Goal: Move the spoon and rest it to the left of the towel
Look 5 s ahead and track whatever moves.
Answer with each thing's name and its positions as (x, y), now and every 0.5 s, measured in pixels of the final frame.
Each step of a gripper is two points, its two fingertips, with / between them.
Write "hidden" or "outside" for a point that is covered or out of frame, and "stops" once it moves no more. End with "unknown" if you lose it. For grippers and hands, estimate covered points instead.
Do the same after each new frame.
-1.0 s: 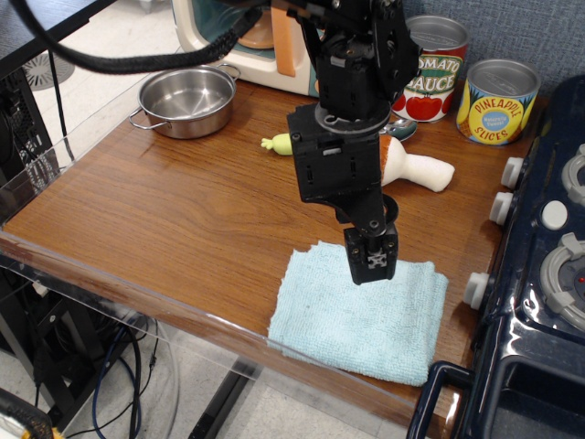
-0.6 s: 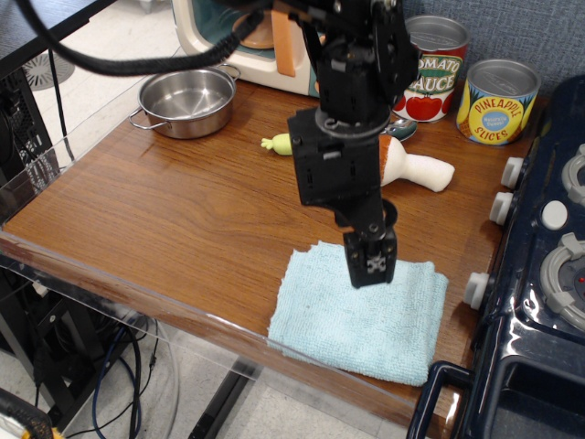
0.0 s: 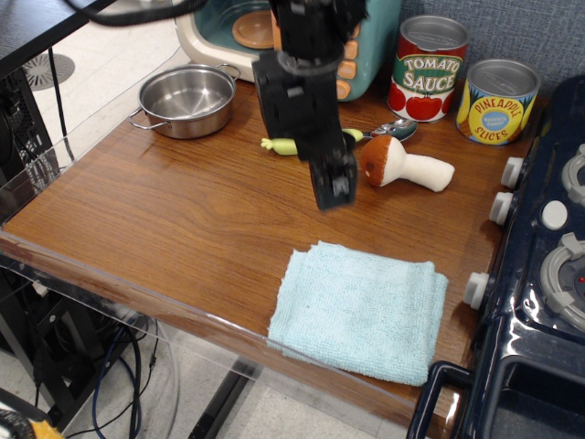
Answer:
spoon with green handle: (337, 137) (337, 137) (337, 137) (337, 137) (338, 139) (315, 120) (281, 85) (223, 125) (194, 209) (196, 243) (198, 276)
black robot gripper: (336, 205)/(326, 168) (331, 179)/(319, 144) (326, 153)/(312, 119) (327, 162)/(315, 132) (325, 156)/(319, 141) (300, 141)/(294, 125) (262, 110)/(255, 93) (185, 151)/(195, 137) (149, 231)/(163, 219) (157, 264)/(170, 249) (165, 296)/(177, 278)

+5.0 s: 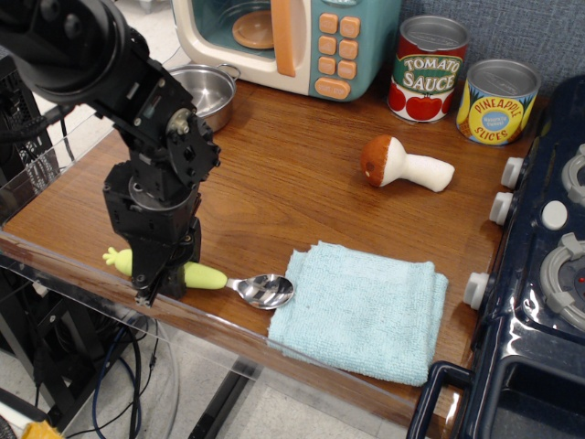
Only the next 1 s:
black robot gripper: (165, 296)/(177, 278) (165, 291)/(184, 253) (164, 286)/(191, 229)

